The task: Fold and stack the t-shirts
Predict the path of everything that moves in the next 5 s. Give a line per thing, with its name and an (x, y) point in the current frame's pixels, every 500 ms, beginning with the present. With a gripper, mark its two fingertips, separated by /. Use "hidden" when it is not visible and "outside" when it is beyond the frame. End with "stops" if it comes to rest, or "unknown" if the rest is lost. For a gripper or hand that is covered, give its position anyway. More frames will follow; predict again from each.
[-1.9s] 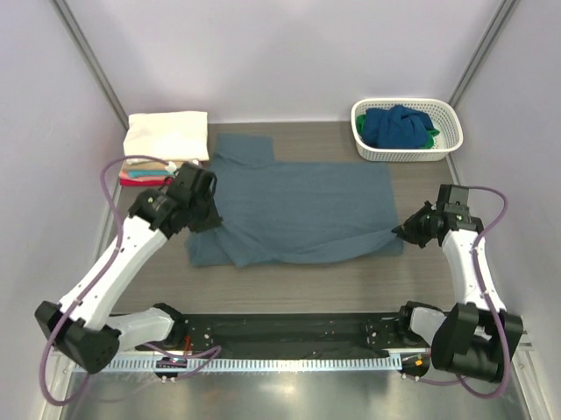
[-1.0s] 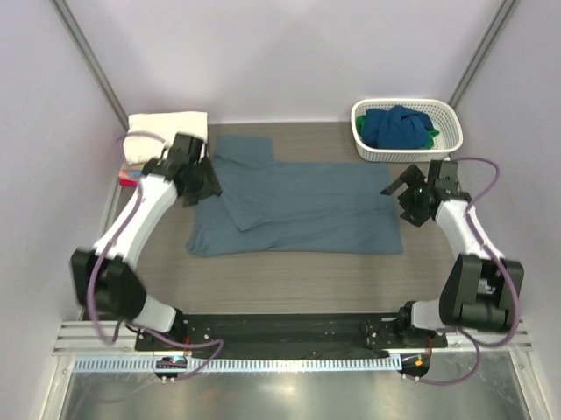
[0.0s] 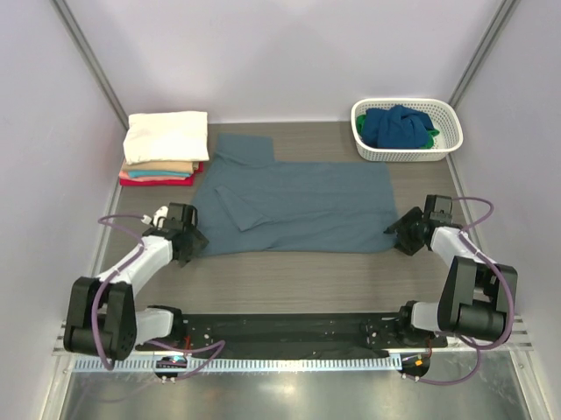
slate blue t-shirt: (289, 202) (289, 203) (290, 225) (290, 227) (290, 227) (290, 227) (290, 227) (290, 227) (290, 227) (290, 226) (293, 231)
robot's left gripper: (190, 257)/(202, 246) (188, 224)/(188, 224) (192, 264)/(193, 263) (181, 239)/(197, 223) (222, 136)/(238, 132) (227, 152)/(242, 148) (234, 148)/(237, 147) (237, 147)/(237, 147) (237, 149)/(237, 149) (231, 147)/(231, 147) (219, 161)/(219, 161)
robot's right gripper: (386, 232)/(395, 245) (397, 228)/(398, 229) (394, 250)/(404, 269) (403, 217)/(417, 242) (378, 194)/(398, 213) (368, 197)/(389, 214) (371, 190)/(393, 207) (378, 178)/(393, 188) (380, 180)/(380, 180) (384, 176)/(384, 176) (387, 191)/(387, 191)

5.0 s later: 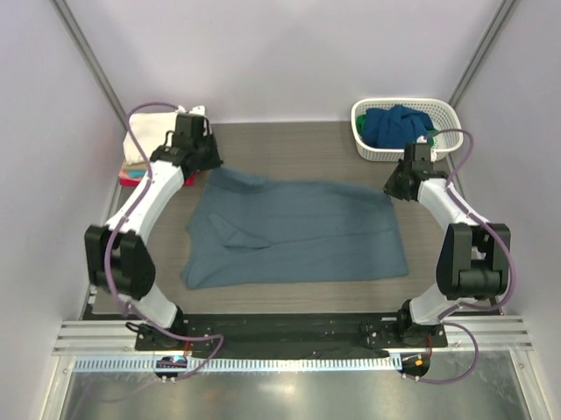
slate blue t-shirt: (293, 230) (294, 238) (296, 246) (296, 248) (296, 236) (298, 237) (299, 239) (300, 224) (302, 199) stops
robot's left gripper: (219, 161)/(219, 161) (198, 193)/(198, 193) (184, 230)/(200, 225) (204, 258)/(218, 250) (234, 222)/(243, 217) (272, 162)/(292, 155) (219, 158)/(245, 153) (202, 228)/(225, 223) (207, 242)/(229, 236) (220, 263)/(242, 258) (240, 287)/(261, 282)
robot's right gripper: (387, 191)/(387, 191) (399, 200)/(400, 200) (391, 202)/(413, 219) (351, 213)/(372, 223) (337, 237)/(354, 247) (276, 245)/(300, 249) (283, 191)/(307, 193) (283, 180)/(302, 181) (284, 147)/(304, 153) (292, 143)/(316, 150) (346, 256)/(368, 262)

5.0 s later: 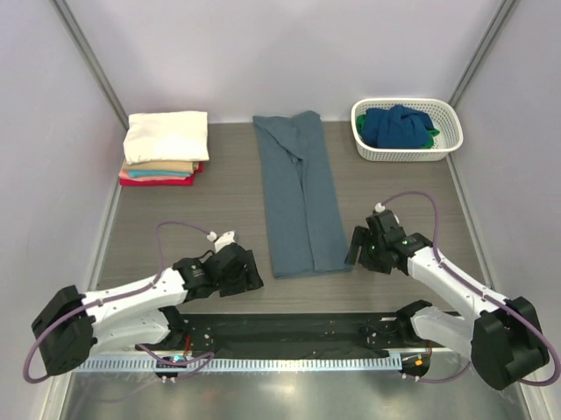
slate blue t-shirt: (302, 198) (302, 198) (302, 198) (297, 209) (295, 202) (294, 191) (293, 185) stops
robot's left gripper: (241, 287)/(261, 282) (258, 275)/(279, 267) (276, 272)/(277, 272) (274, 286)/(274, 286) (257, 234)/(257, 234) (259, 199)/(259, 199) (257, 193)/(260, 193) (237, 163)/(250, 157) (246, 242)/(259, 237) (254, 243)/(265, 238) (265, 237)/(265, 236)
robot's right gripper: (346, 261)/(368, 267) (342, 262)/(355, 266) (345, 264)/(345, 264) (348, 271)/(348, 271) (343, 217)/(343, 217) (335, 190)/(335, 191) (324, 179)/(334, 182) (336, 156)/(353, 164) (336, 229)/(350, 235) (332, 228)/(342, 232) (335, 230)/(336, 230)

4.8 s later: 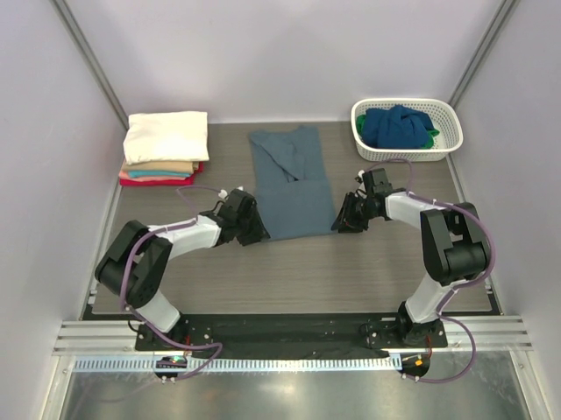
slate blue t-shirt: (293, 185) (293, 188) (296, 218) (296, 218) (295, 216) (293, 207) (292, 201) (292, 201) (293, 202) (294, 203) (254, 182)
robot's left gripper: (260, 238)/(268, 235) (266, 237)/(266, 237) (274, 263)/(274, 263) (257, 233)/(257, 233) (250, 204)/(250, 204) (242, 185)/(253, 180) (230, 185)/(248, 178) (242, 190)/(258, 183) (251, 181)/(259, 177) (257, 184)/(257, 184) (242, 144)/(242, 144)
robot's right gripper: (333, 228)/(339, 231) (336, 231)/(336, 231) (353, 240)/(353, 240) (350, 215)/(350, 215) (335, 186)/(335, 186) (316, 163)/(324, 167) (326, 177)/(345, 185) (321, 205)/(343, 212) (321, 216)/(342, 222) (322, 231)/(339, 237) (323, 228)/(338, 232)

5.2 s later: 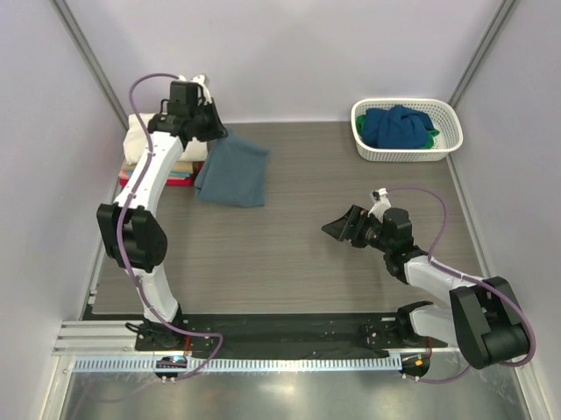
slate blue t-shirt: (234, 171) (202, 140) (183, 126) (171, 134) (168, 131) (162, 136) stops
robot's left gripper: (226, 133)/(226, 133) (195, 97)/(196, 97) (167, 81)/(167, 81) (159, 91)/(159, 90) (148, 85)/(149, 85) (134, 104)/(136, 103) (112, 113)/(135, 96) (149, 94)/(172, 80) (183, 124)/(200, 111) (163, 84)/(184, 68) (162, 179)/(185, 162)

